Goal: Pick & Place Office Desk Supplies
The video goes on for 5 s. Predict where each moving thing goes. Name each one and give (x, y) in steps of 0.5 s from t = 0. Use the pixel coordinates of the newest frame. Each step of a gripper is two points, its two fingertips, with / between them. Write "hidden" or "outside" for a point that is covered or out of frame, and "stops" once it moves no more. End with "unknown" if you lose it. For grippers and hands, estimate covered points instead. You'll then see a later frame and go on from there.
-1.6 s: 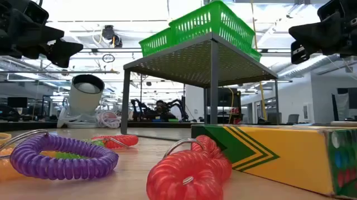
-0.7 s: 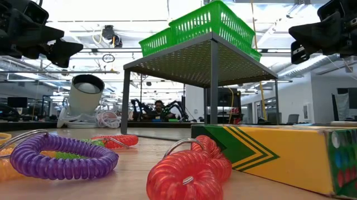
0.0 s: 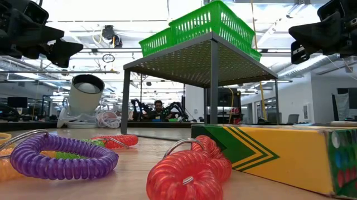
robot's right gripper: (291, 30)/(291, 30) (291, 30)/(291, 30) (291, 30)/(291, 30) (291, 20)/(291, 20) (298, 1)/(298, 1) outside outside outside outside/(320, 4) outside outside

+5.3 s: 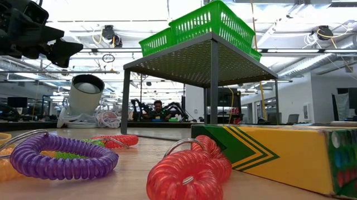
robot's right gripper: outside outside outside outside outside outside outside outside outside (240, 18)/(240, 18) (240, 29)/(240, 29)

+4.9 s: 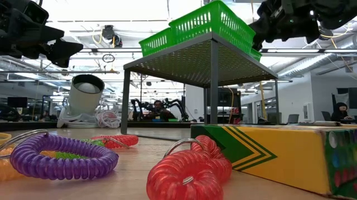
robot's right gripper: (240, 27)/(240, 27) (240, 29)/(239, 30) (236, 35)/(235, 38) (228, 38)/(228, 40) (223, 32)/(223, 33) (223, 26)/(222, 26) outside outside outside (331, 4)/(296, 21) outside

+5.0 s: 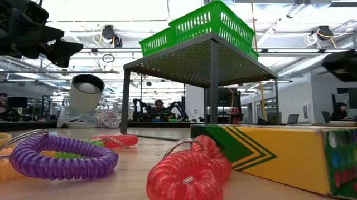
robot's right gripper: outside outside/(343, 101) (322, 90)/(310, 87) (303, 111)/(294, 105) outside outside outside outside outside/(340, 57) outside outside/(353, 104)

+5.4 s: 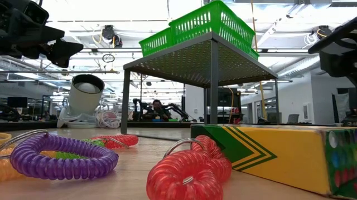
yellow and green crayon box: hidden (350, 127) (324, 66) (282, 12) (252, 2) (225, 4) (199, 6) hidden hidden hidden hidden
robot's right gripper: outside (356, 90)/(356, 90) (321, 25)/(321, 25) outside outside outside outside (228, 2)/(228, 2) (232, 14)/(232, 14) (238, 26)/(238, 26) (230, 30)/(230, 30)

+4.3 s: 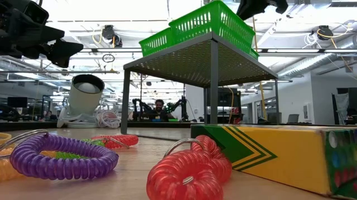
robot's right gripper: (237, 21)/(237, 21) (236, 30)/(236, 30) (224, 35)/(224, 35) (217, 34)/(217, 34) (215, 35)/(214, 34) (214, 33)/(214, 29) (219, 17)/(221, 12) outside (235, 10)/(232, 12) (245, 44)/(240, 44) (241, 51)/(236, 51)

